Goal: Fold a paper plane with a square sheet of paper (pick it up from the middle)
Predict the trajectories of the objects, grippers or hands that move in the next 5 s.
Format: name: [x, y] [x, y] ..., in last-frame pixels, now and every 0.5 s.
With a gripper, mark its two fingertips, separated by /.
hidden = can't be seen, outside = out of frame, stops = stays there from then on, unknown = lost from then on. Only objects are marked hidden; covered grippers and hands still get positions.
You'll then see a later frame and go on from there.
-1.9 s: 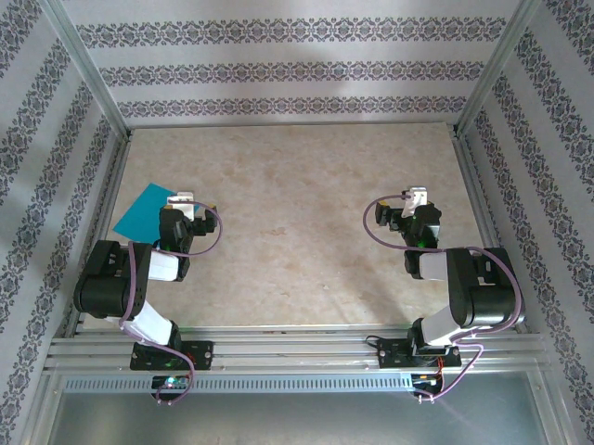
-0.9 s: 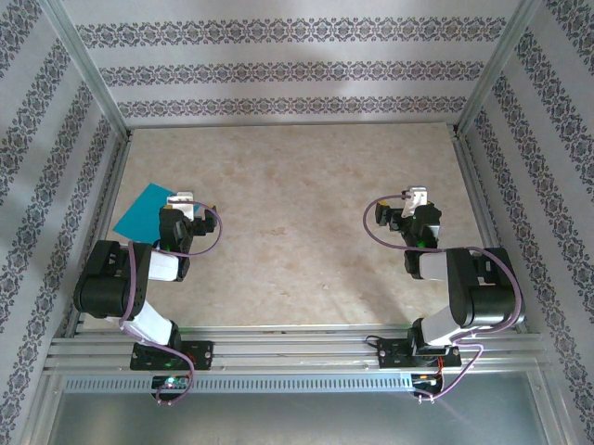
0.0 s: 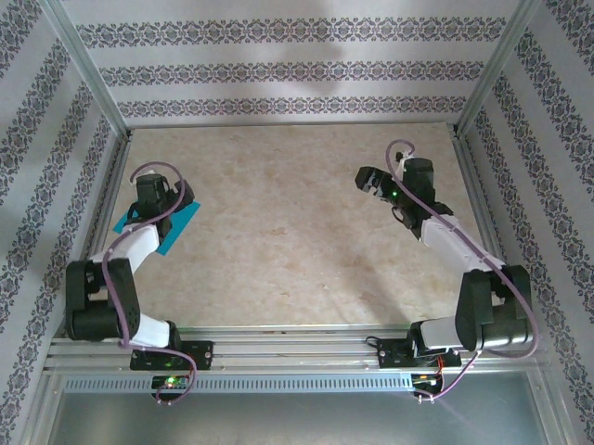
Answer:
turquoise square paper sheet: [157, 218] [157, 218] [161, 217] [236, 227] [274, 253] [279, 259] [282, 259] [286, 263] [288, 267] [288, 267] [290, 260]
robot's left gripper: [154, 203]/[182, 188] [158, 212]/[181, 193] [169, 213]/[190, 196] [240, 219]/[264, 212] [287, 258]/[313, 254] [244, 247]/[271, 235] [239, 254]/[267, 239] [259, 258]/[287, 247] [277, 259]/[309, 257] [275, 264]/[303, 264] [277, 266]/[302, 266]
robot's right gripper: [362, 174]/[387, 184] [337, 191]/[362, 202] [330, 193]/[356, 203] [332, 196]/[358, 206] [348, 205]/[372, 218] [300, 235]/[314, 237] [296, 243]/[309, 247] [307, 250]/[320, 258] [339, 224]/[362, 241] [344, 228]/[368, 245] [343, 228]/[367, 245]

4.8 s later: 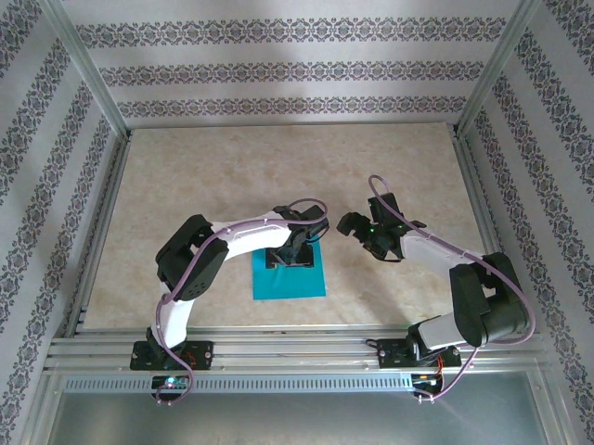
turquoise square paper sheet: [288, 267] [294, 250] [300, 232] [296, 237] [292, 245] [291, 247] stops
robot's left gripper: [277, 266]/[302, 266] [278, 266]/[298, 265] [294, 234]/[305, 231] [288, 240]/[296, 237] [281, 245]/[289, 242] [277, 247]/[287, 243] [277, 247]/[285, 244] [271, 247]/[283, 243] [269, 246]/[287, 241] [270, 248]/[279, 246] [269, 248]/[278, 246]
robot's right gripper: [343, 228]/[367, 245] [343, 228]/[367, 245] [344, 220]/[367, 237] [333, 215]/[350, 227] [310, 228]/[320, 234] [311, 227]/[321, 233] [300, 239]/[302, 240] [301, 244]/[303, 245] [299, 243]/[302, 245] [307, 231]/[314, 236] [314, 227]/[321, 232]

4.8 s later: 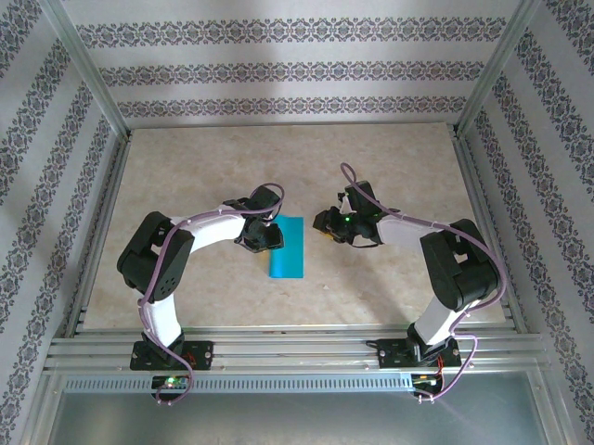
robot's left gripper: [269, 248]/[278, 246] [269, 248]/[278, 246] [269, 248]/[278, 247] [269, 248]/[278, 247] [269, 248]/[279, 247] [269, 248]/[278, 247] [269, 247]/[279, 246] [282, 229]/[289, 227] [281, 247]/[283, 247] [272, 250]/[274, 250] [269, 244]/[271, 243]
robot's right gripper: [314, 226]/[321, 232] [314, 227]/[321, 233] [313, 230]/[320, 235] [296, 240]/[300, 243] [295, 243]/[299, 245] [295, 244]/[298, 246] stops

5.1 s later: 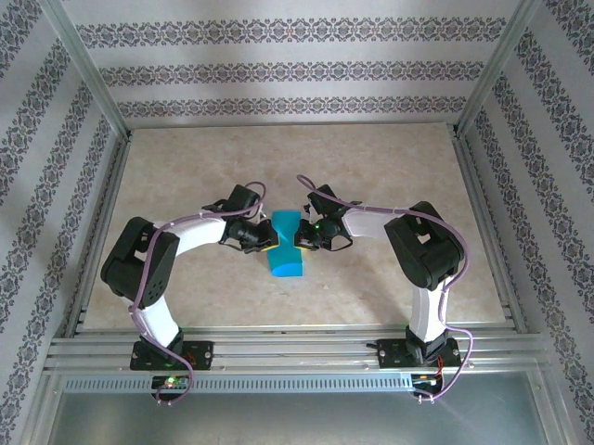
robot's left gripper: [276, 245]/[277, 245] [274, 259]/[276, 258] [272, 256]/[274, 255] [280, 263]/[281, 262] [273, 272]/[275, 271] [265, 279]/[267, 278] [280, 238]/[282, 238] [275, 239]/[277, 239] [260, 233]/[262, 232] [279, 230]/[281, 229] [275, 230]/[277, 229]

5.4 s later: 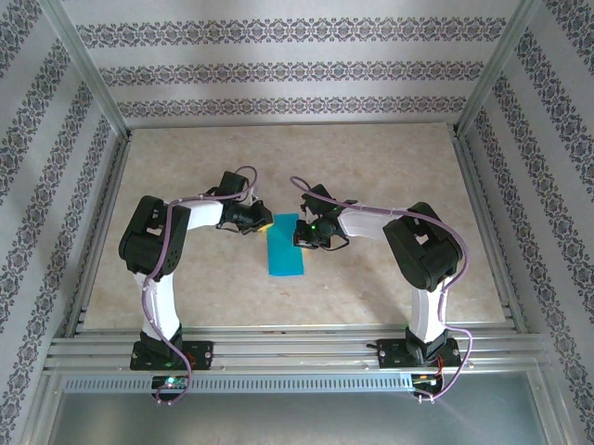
turquoise square paper sheet: [284, 245] [284, 245] [288, 245] [295, 246] stops
robot's left gripper: [270, 224]/[272, 223] [261, 206]/[263, 205] [277, 227]/[278, 227] [277, 236]/[277, 236] [277, 235]/[278, 235] [282, 233]/[283, 232] [288, 252]/[289, 252] [285, 264]/[287, 263] [284, 273]/[286, 273] [283, 271]/[284, 271] [287, 237]/[289, 236]
robot's right gripper: [300, 247]/[301, 247] [300, 247]/[301, 247] [300, 247]/[301, 247] [306, 243]/[310, 244] [302, 238]/[304, 239] [303, 239]/[305, 239] [304, 238]/[305, 239] [304, 238]/[306, 239] [304, 239]/[306, 239] [303, 237]/[306, 238] [313, 215]/[323, 221]

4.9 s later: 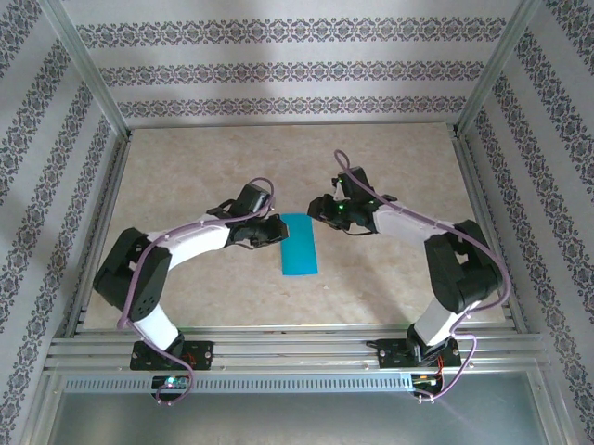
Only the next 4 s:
robot's right gripper: [309, 214]/[318, 218] [318, 240]/[327, 247] [315, 243]/[323, 250] [314, 259]/[323, 265] [312, 266]/[322, 272] [310, 262]/[319, 268] [303, 253]/[312, 258] [306, 252]/[312, 256] [311, 262]/[315, 264]

